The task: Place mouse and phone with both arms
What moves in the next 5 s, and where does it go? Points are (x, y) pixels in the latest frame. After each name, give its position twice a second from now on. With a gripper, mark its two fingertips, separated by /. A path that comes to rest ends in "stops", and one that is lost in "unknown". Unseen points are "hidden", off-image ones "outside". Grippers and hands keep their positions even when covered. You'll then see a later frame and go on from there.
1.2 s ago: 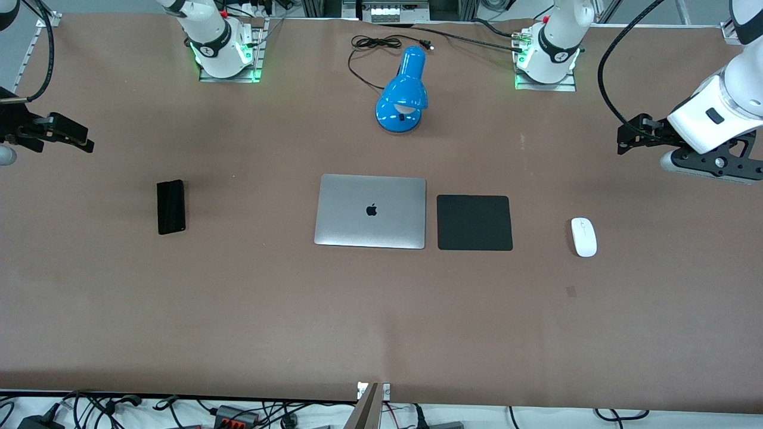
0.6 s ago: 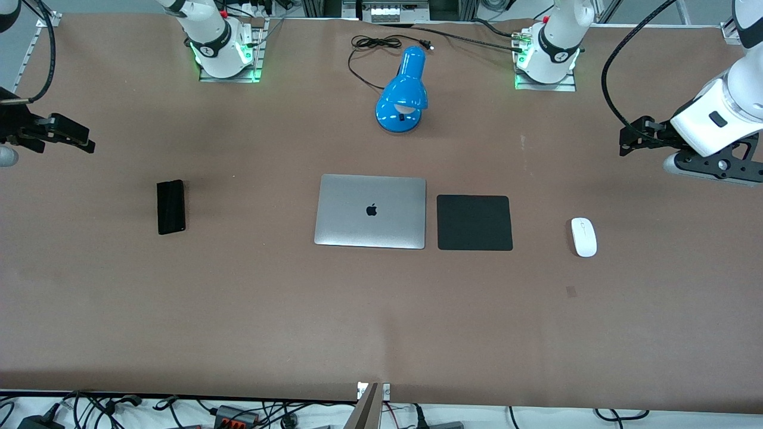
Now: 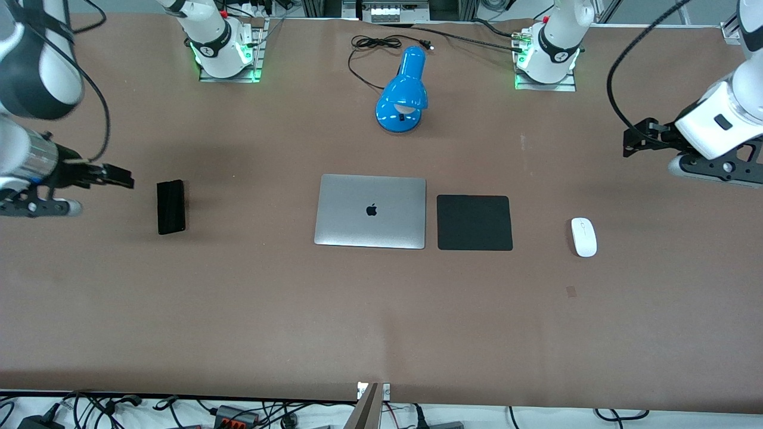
black phone: (170, 206) (170, 206) (170, 206) (170, 206) (170, 206) (170, 206) (170, 206) (170, 206) (170, 206) (176, 208) (213, 209)
white computer mouse: (583, 236) (583, 236) (583, 236) (583, 236) (583, 236) (583, 237) (589, 239) (548, 231) (502, 223) hidden hidden
robot's left gripper: (626, 153)/(675, 160) (617, 174)/(661, 180) (588, 223)/(626, 223) (582, 232)/(615, 231) (573, 237)/(604, 236) (571, 241)/(594, 240) (576, 244)/(596, 243) (563, 241)/(585, 241) (469, 226)/(491, 225) (457, 224)/(477, 223) (459, 223)/(479, 223)
robot's right gripper: (90, 184)/(129, 183) (106, 193)/(144, 192) (137, 201)/(171, 199) (144, 206)/(174, 201) (149, 209)/(179, 203) (150, 207)/(180, 202) (153, 205)/(183, 200) (157, 203)/(186, 199) (159, 203)/(184, 200) (161, 204)/(185, 201) (204, 206)/(229, 207)

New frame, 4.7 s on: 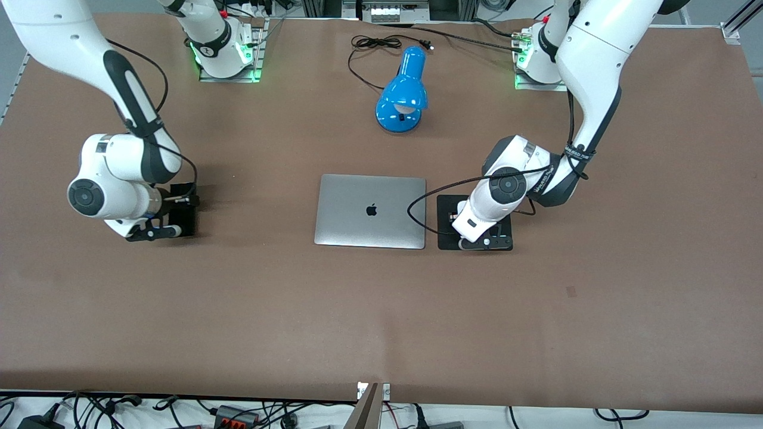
black phone: (181, 210) (236, 208) (277, 205) stops
robot's left gripper: (457, 224)/(477, 223) (459, 224)/(480, 224) (458, 229)/(489, 227) (493, 208)/(532, 207) (542, 154)/(591, 154) (608, 150)/(655, 155) (619, 154)/(668, 157) stops
robot's right gripper: (170, 205)/(194, 203) (226, 202)/(251, 204) (268, 198)/(292, 199) (271, 198)/(296, 204) (244, 191)/(277, 199) (152, 195)/(195, 200) (49, 195)/(98, 195) (27, 190)/(78, 190) (42, 163)/(90, 162) (38, 156)/(85, 156) (39, 156)/(86, 156)

